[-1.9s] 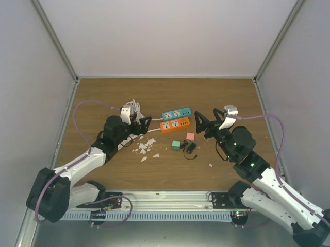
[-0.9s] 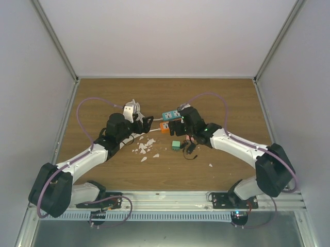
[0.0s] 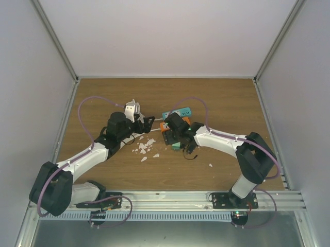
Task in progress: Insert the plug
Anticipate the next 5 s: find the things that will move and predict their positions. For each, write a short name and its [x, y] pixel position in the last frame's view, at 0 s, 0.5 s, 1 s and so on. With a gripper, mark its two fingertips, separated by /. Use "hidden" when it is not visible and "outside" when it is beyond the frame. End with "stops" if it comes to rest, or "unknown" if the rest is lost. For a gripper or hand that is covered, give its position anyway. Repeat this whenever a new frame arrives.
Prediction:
green plug: [176, 146] [176, 146] [176, 146] [177, 147] [178, 148] hidden [170, 117] [170, 115] [169, 111] [173, 106] [175, 105]
robot's left gripper: [139, 115]/[154, 118] [140, 115]/[156, 118] [141, 115]/[156, 118] [142, 116]/[157, 119] [142, 117]/[157, 119] [143, 116]/[158, 118] [142, 117]/[157, 119] [142, 117]/[157, 119] [142, 118]/[158, 120] [144, 119]/[159, 121] [146, 120]/[161, 122]
robot's right gripper: [165, 137]/[179, 132] [164, 142]/[178, 139] [171, 140]/[184, 139] [172, 143]/[184, 141] [173, 145]/[183, 144] [172, 143]/[180, 141] [167, 114]/[175, 111] [166, 113]/[174, 109] [166, 112]/[174, 109] [170, 105]/[178, 103] [169, 105]/[176, 103]

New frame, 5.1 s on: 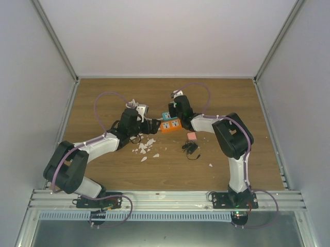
green plug: [176, 105] [178, 105] [179, 107] [179, 113] [178, 116] [176, 116] hidden hidden [172, 122] [172, 122] hidden
teal power strip: [176, 114] [177, 114] [177, 116] [178, 121] [178, 124] [176, 125] [176, 125] [174, 129] [174, 132] stops
orange power strip: [175, 125] [175, 125] [175, 125] [176, 130] [176, 133] [177, 134] [177, 134] [177, 138] stops
black adapter with cable: [191, 149] [191, 149] [191, 149] [191, 151] [191, 152] [191, 153] [191, 153] [192, 157] stops
robot's right gripper: [170, 104]/[178, 102] [172, 104]/[179, 103] [173, 106]/[180, 105] [176, 111]/[184, 110] [175, 115]/[183, 115] [173, 115]/[180, 114] [171, 115]/[179, 115] [169, 118]/[177, 118] [163, 126]/[179, 124] [164, 127]/[181, 123] [170, 133]/[170, 133]

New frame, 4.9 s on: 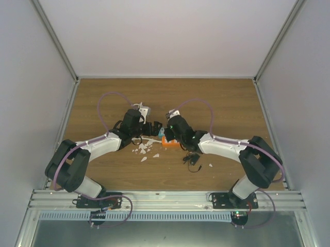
green plug: hidden [172, 122] [172, 122] [171, 119] hidden hidden hidden [173, 112] [172, 125] hidden hidden
robot's left gripper: [147, 123]/[162, 125] [146, 122]/[161, 124] [145, 121]/[161, 123] [144, 120]/[160, 121] [138, 121]/[153, 120] [140, 121]/[155, 120] [140, 121]/[155, 121] [151, 119]/[163, 121] [160, 123]/[167, 126] [162, 122]/[168, 123] [161, 126]/[167, 126]
robot's right gripper: [168, 126]/[168, 126] [178, 148]/[178, 148] [176, 145]/[176, 145] [167, 129]/[183, 123] [164, 118]/[177, 114] [166, 120]/[176, 117] [169, 120]/[175, 118] [171, 115]/[178, 112] [170, 128]/[177, 123] [164, 136]/[169, 129] [167, 135]/[172, 129]

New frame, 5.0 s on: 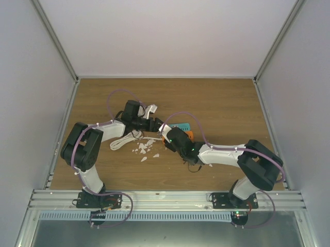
green plug: hidden hidden hidden hidden hidden hidden hidden [163, 119] [157, 118] [160, 118] [172, 116]
robot's left gripper: [161, 126]/[167, 126] [163, 127]/[167, 127] [167, 129]/[170, 130] [168, 129]/[170, 129] [168, 129]/[171, 130] [169, 130]/[171, 131] [168, 125]/[171, 126] [159, 120]/[163, 122] [153, 119]/[157, 120] [156, 119]/[160, 120] [168, 116]/[171, 119]
robot's right gripper: [167, 135]/[172, 129] [168, 133]/[173, 127] [168, 132]/[174, 126] [169, 131]/[174, 126] [168, 132]/[173, 126] [169, 133]/[174, 127] [165, 136]/[178, 122] [177, 123]/[196, 113] [162, 132]/[162, 132] [171, 127]/[179, 120] [188, 119]/[199, 115]

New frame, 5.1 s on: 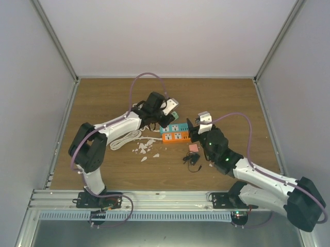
green plug: [174, 116] [170, 123] [167, 120] [164, 123] [165, 125] [166, 124] [167, 124] [169, 124] hidden hidden [168, 124]
robot's left gripper: [170, 115]/[173, 119] [167, 120]/[168, 125] [165, 116]/[165, 121] [162, 122]/[162, 126] [163, 123]/[163, 127] [164, 121]/[164, 126] [165, 122]/[165, 126] [167, 122]/[167, 127] [166, 120]/[166, 132] [163, 115]/[164, 133] [159, 79]/[164, 83]

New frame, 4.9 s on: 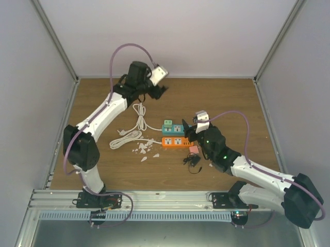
robot's left gripper: [158, 78]/[168, 89] [159, 109]/[159, 109] [167, 112]/[167, 112] [172, 120]/[172, 120] [172, 117]/[172, 117] [169, 112]/[169, 112] [171, 120]/[171, 120] [155, 106]/[172, 112] [152, 114]/[170, 122] [154, 116]/[171, 124] [151, 113]/[169, 121]
robot's right gripper: [183, 120]/[197, 115] [183, 120]/[197, 116] [187, 118]/[202, 114] [187, 118]/[202, 115] [186, 118]/[206, 114] [186, 118]/[207, 115] [186, 119]/[207, 115] [183, 117]/[203, 114] [178, 116]/[198, 113] [194, 134]/[211, 134] [190, 146]/[203, 145]

